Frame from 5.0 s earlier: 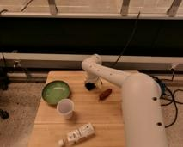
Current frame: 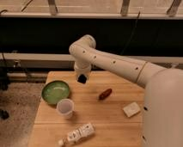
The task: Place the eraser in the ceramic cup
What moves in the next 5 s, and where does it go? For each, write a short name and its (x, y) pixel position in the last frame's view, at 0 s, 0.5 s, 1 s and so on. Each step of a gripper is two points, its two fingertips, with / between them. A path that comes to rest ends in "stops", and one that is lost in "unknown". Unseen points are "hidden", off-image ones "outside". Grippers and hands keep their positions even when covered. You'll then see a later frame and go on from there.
black eraser: (82, 79) (80, 81) (79, 83) (77, 86) (76, 88) (74, 90) (73, 93) (71, 95) (69, 97) (68, 99) (67, 101)
robot's right gripper: (83, 81)/(82, 81) (79, 83)/(78, 83) (76, 86)/(75, 86) (72, 89)/(71, 89) (69, 93)/(68, 94) (68, 96)/(66, 96) (67, 98)/(66, 98) (67, 100)/(66, 100) (67, 102)/(66, 102) stops

